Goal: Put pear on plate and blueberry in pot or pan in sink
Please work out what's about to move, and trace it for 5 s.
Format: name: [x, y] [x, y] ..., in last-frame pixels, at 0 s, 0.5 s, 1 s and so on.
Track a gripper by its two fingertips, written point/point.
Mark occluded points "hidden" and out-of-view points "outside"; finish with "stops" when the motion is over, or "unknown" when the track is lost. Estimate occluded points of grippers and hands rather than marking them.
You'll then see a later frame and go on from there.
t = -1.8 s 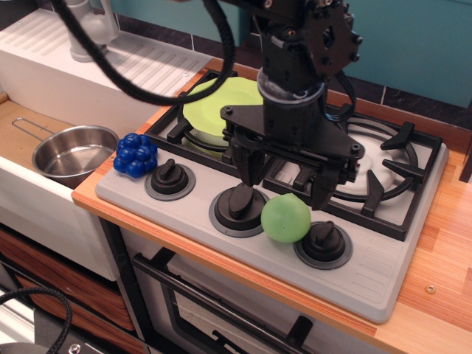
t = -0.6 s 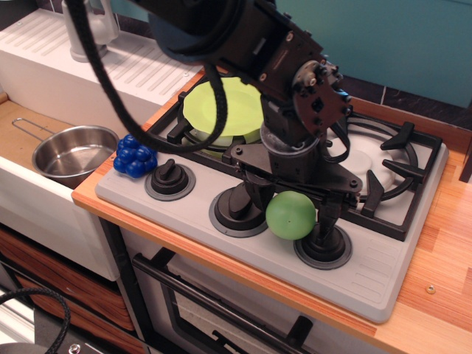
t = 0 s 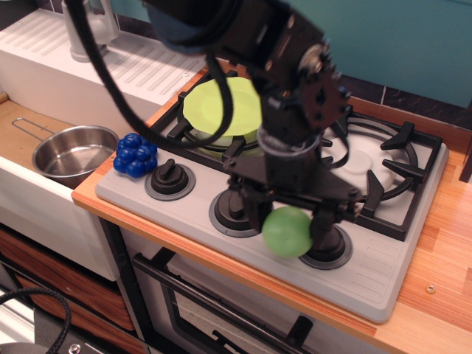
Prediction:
green toy pear: [288, 230] [274, 192] [267, 147] [266, 95] [250, 70] [232, 57] [219, 58] [215, 67] [211, 88] [206, 103] [208, 103]
black robot gripper: [258, 228]/[316, 247] [244, 188]/[305, 210] [239, 142]/[297, 164] [243, 93]/[291, 110] [229, 68]/[273, 83] [212, 56]/[253, 70] [200, 58]/[240, 72] [195, 66]/[235, 80] [195, 79]/[238, 94] [202, 83]/[247, 100] [200, 81]/[243, 100]

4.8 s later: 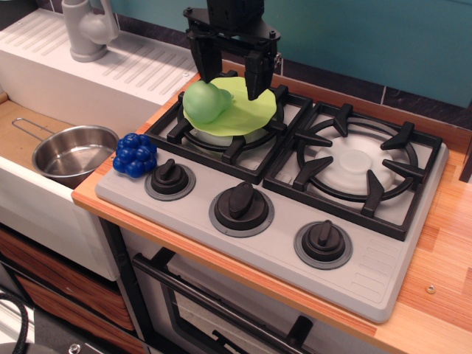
green toy pear: [206, 102] [210, 104] [215, 105] [217, 106] [212, 104] stops
blue toy blueberry cluster: [136, 155] [136, 155] [136, 155] [136, 155] [136, 155] [136, 155] [135, 155] [135, 154] [133, 153] [119, 141] [96, 121]
black robot gripper: [209, 81]/[254, 99] [186, 80]/[227, 101] [163, 80]/[199, 103] [135, 84]/[168, 109] [103, 117]/[138, 142] [97, 150]/[140, 176] [96, 159]/[137, 183] [104, 159]/[141, 182] [112, 156]/[145, 177] [100, 145]/[130, 165] [79, 127]/[105, 144]

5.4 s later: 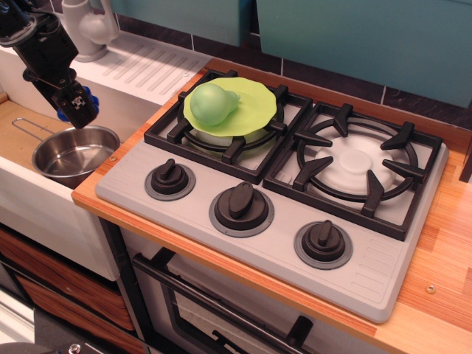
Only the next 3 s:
blue toy blueberry cluster: [77, 105] [79, 112] [80, 118] [92, 140] [68, 154] stops
black robot gripper: [63, 112]/[85, 126] [64, 119]/[86, 132] [66, 125]/[88, 138] [65, 134]/[90, 148] [49, 122]/[79, 137] [33, 87]/[65, 103] [45, 84]/[80, 103]

